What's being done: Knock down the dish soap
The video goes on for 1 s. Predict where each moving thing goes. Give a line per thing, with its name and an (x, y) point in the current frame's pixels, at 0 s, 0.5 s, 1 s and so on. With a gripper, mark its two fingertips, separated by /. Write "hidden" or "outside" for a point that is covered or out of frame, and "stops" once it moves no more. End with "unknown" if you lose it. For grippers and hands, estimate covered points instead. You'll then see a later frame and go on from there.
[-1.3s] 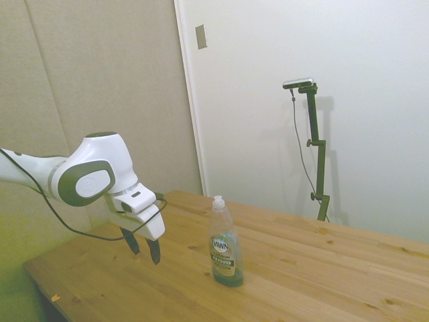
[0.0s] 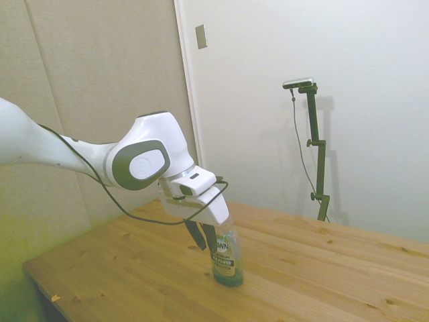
Dawn dish soap bottle: (225, 247) (227, 244) (244, 240)
gripper: (214, 248)/(203, 245) (220, 240)/(218, 240) (231, 223)/(231, 223)

